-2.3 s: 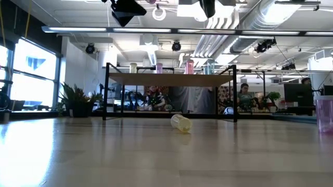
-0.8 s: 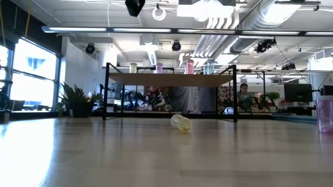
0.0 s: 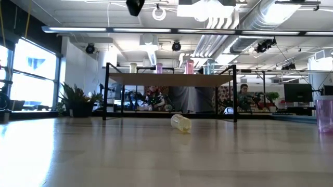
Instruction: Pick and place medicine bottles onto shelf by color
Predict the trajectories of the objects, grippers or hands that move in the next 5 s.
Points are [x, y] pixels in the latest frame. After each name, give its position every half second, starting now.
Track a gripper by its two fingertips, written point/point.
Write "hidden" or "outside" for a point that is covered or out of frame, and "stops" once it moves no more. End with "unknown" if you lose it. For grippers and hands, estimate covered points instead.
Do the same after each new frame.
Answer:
robot's left gripper: outside outside [168, 5]/outside [169, 16]/[170, 12] [171, 28]/[173, 25] [171, 30]/[172, 26] [171, 30]/[172, 26] [171, 30]/[172, 26] [170, 30]/[172, 26] [168, 32]/[171, 24] [155, 20]/[157, 11]
robot's right gripper: outside outside outside outside outside [163, 3]/[163, 12] [161, 8]/[161, 18] [161, 11]/[161, 19] [162, 13]/[162, 18] [163, 15]/[163, 21] outside/[168, 3]

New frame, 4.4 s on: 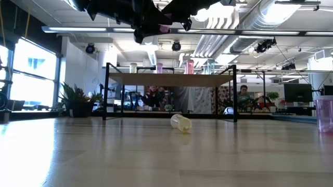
purple medicine bottle: [165, 20] [168, 18] [170, 15] [168, 24] [162, 40] [160, 50] [159, 63] [159, 66] stops
robot's left gripper: [170, 32]/[172, 25] [158, 24]/[160, 15] [144, 3]/outside [138, 6]/outside [138, 6]/outside [137, 8]/outside [137, 8]/outside [137, 8]/outside [137, 8]/outside [137, 8]/outside [135, 13]/[138, 5]
robot's right gripper: [162, 13]/[162, 19] [167, 4]/[168, 9] outside [163, 26]/[164, 29] [156, 43]/[158, 46] [157, 46]/[158, 49] [154, 59]/[155, 61] [154, 62]/[156, 63] stops

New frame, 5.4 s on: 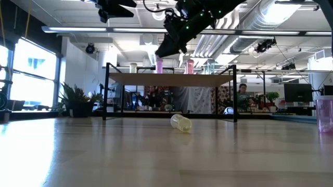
robot's left gripper: [134, 16]/[137, 8] [129, 26]/[131, 17] [103, 38]/[106, 24] [59, 35]/[64, 16] [37, 25]/[37, 2] [37, 24]/outside [43, 30]/[48, 9] [41, 39]/[45, 21] [42, 38]/[46, 18] [43, 34]/[48, 12] [50, 20]/outside
robot's right gripper: [156, 54]/[159, 56] [167, 39]/[169, 44] [175, 38]/[177, 44] [175, 35]/[179, 43] [203, 37]/[208, 45] [246, 33]/[249, 41] [290, 52]/[292, 56] outside outside outside outside

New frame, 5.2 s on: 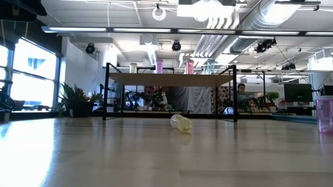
robot's left gripper: [50, 19]/outside [53, 12]/outside [47, 10]/outside [46, 10]/outside [46, 10]/outside [46, 10]/outside [61, 15]/outside outside outside [112, 7]/outside [120, 14]/[121, 1]
robot's right gripper: outside outside outside outside outside outside outside outside outside outside/[153, 0] [134, 9]/[136, 18]

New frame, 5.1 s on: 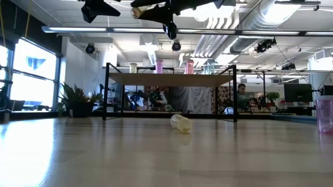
orange medicine bottle: [140, 9] hidden hidden hidden [138, 3] [136, 1] stops
robot's left gripper: [121, 15]/[122, 3] [124, 13]/outside [129, 2]/outside [136, 8]/outside [142, 13]/outside [145, 10]/outside [145, 10]/outside [144, 4]/outside [145, 1]/outside stops
robot's right gripper: [133, 6]/[134, 14] outside outside outside/[132, 3] outside/[132, 7] outside/[131, 3] outside/[130, 0] outside/[130, 0] outside outside/[130, 1] outside/[131, 5]

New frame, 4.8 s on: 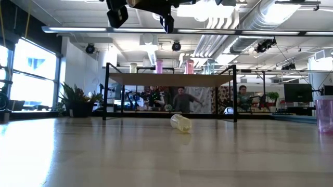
robot's left gripper: [145, 1]/outside [145, 2]/outside [142, 4]/outside [134, 5]/outside [133, 8]/outside [135, 13]/outside [140, 8]/outside [142, 2]/outside outside outside outside
robot's right gripper: outside/[130, 3] outside/[132, 5] outside/[132, 7] outside/[133, 9] [131, 1]/[133, 10] [131, 1]/[133, 10] outside/[129, 0] outside outside outside outside

